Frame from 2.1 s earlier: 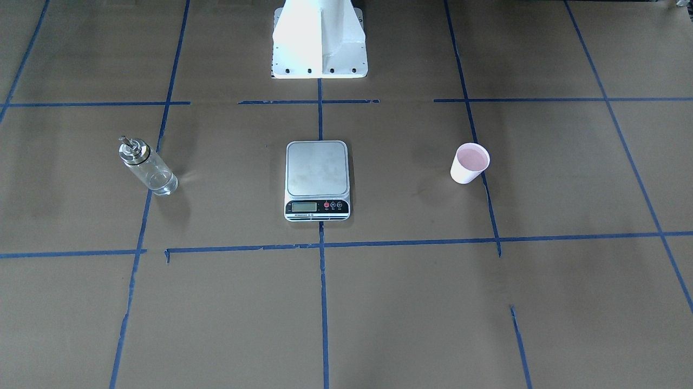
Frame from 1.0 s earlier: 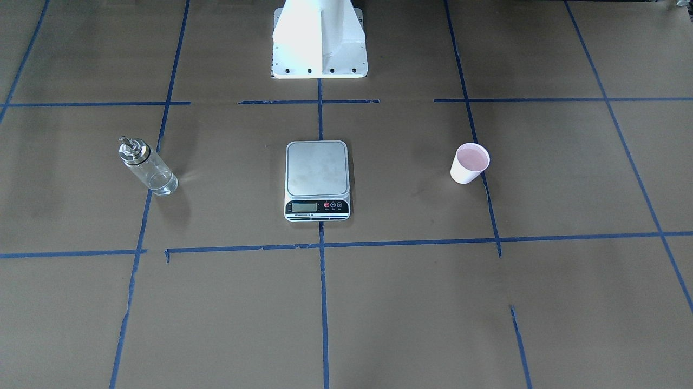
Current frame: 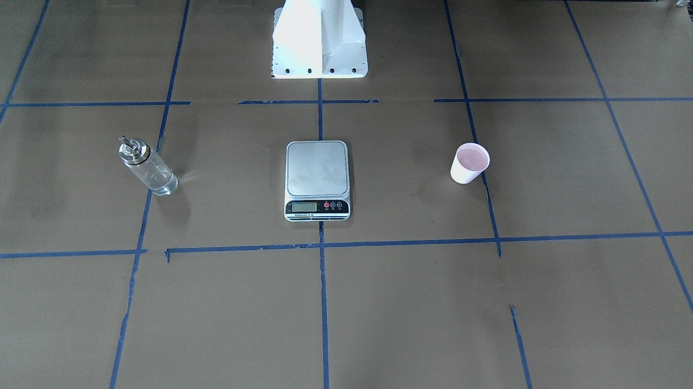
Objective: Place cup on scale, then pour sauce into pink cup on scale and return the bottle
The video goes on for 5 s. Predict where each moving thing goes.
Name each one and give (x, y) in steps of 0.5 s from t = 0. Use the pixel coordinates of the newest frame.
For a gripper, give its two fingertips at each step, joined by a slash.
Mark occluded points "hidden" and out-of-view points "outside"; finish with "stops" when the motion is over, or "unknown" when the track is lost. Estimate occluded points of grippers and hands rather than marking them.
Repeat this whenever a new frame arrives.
robot's left gripper: outside outside (681, 155)/(641, 142) (611, 163)/(573, 153) (591, 164)/(553, 155) (574, 165)/(536, 157) (551, 164)/(514, 156) (522, 166)/(487, 161) (512, 166)/(478, 161) (504, 165)/(474, 160) (489, 165)/(485, 164)

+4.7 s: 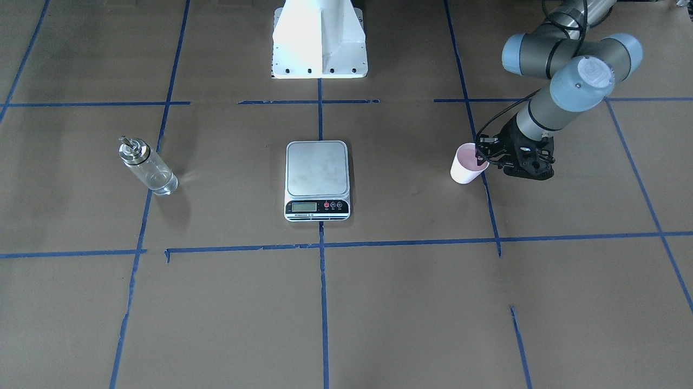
pink cup: (470, 163) (464, 159) (458, 155) (436, 152) (397, 152) (363, 152) (338, 150) (324, 152) (318, 157) stops
robot's left gripper: (498, 165)/(477, 162) (487, 164)/(485, 164) (482, 155)/(480, 154) (457, 149)/(455, 149) (415, 148)/(414, 148) (379, 147)/(378, 147) (352, 145)/(351, 145) (338, 149)/(336, 149) (333, 154)/(332, 154) stops

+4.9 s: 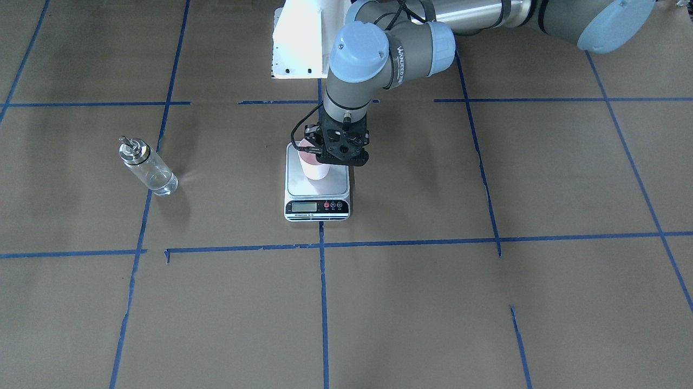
robot's left gripper: (332, 154)/(330, 154) (332, 156)/(326, 155) (343, 141)/(313, 135) (359, 139)/(325, 132) (376, 148)/(340, 142) (424, 167)/(388, 162) (525, 195)/(484, 188) (550, 200)/(507, 192) (563, 201)/(519, 194) stops
robot's right gripper: outside outside (14, 139)/outside (65, 123)/(25, 136) (145, 113)/(106, 123) (181, 115)/(143, 121) (177, 135)/(138, 137) (174, 141)/(134, 142) (177, 152)/(138, 153) (175, 158)/(137, 159) (176, 161)/(137, 162)

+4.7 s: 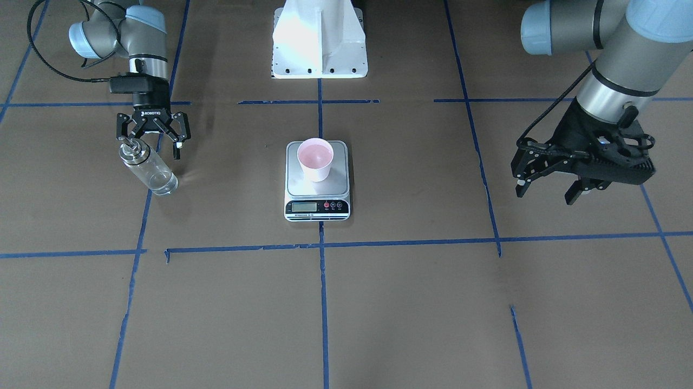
clear glass bottle with metal spout: (149, 168) (149, 168) (149, 168) (149, 168) (150, 167) (151, 167) (170, 161) (191, 156) (208, 154) (224, 151) (227, 154)
robot's right gripper: (176, 159)/(137, 160) (176, 164)/(136, 165) (174, 171)/(133, 171) (179, 177)/(139, 177) (176, 181)/(136, 180) (169, 186)/(141, 185) (185, 179)/(156, 180) (212, 173)/(182, 177) (230, 170)/(200, 174) (238, 172)/(208, 172) (223, 177)/(202, 173)

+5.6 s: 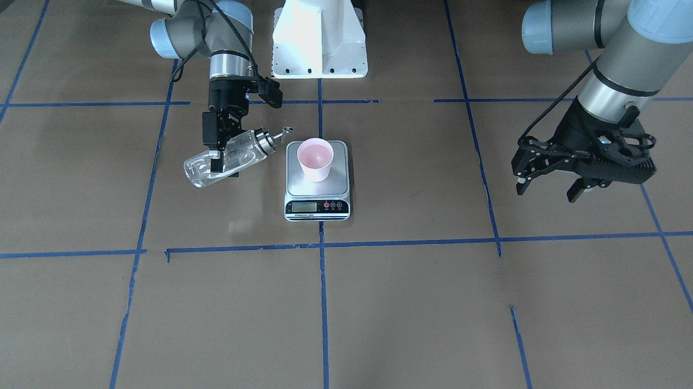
robot's right gripper: (234, 177)/(220, 173) (232, 178)/(223, 173) (228, 179)/(225, 173) (229, 178)/(231, 172) (231, 176)/(237, 170) (228, 176)/(235, 169) (228, 178)/(230, 171) (230, 179)/(227, 171) (240, 179)/(223, 172) (251, 177)/(224, 174) (236, 176)/(205, 176)

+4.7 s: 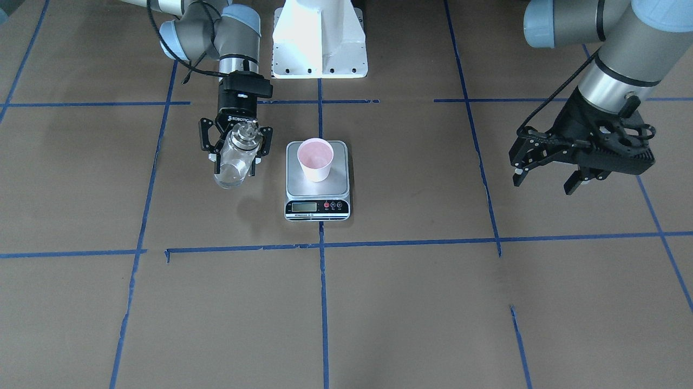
clear glass bottle with metal spout: (237, 156) (199, 158) (174, 160) (150, 163) (144, 164) (148, 163) stops
robot's left gripper: (564, 191)/(517, 182) (564, 190)/(517, 182) (563, 190)/(516, 181) (563, 189)/(516, 181) (563, 189)/(516, 180) (565, 188)/(517, 179) (566, 186)/(517, 177) (566, 185)/(517, 176) (566, 185)/(518, 177) (575, 191)/(527, 182) (593, 204)/(548, 194)
robot's right gripper: (250, 176)/(220, 174) (219, 178)/(189, 178) (178, 182)/(150, 180) (158, 183)/(131, 180) (160, 182)/(132, 180) (166, 179)/(138, 177) (176, 173)/(138, 171) (183, 166)/(145, 164) (179, 146)/(142, 147) (155, 129)/(118, 132) (121, 126)/(83, 128)

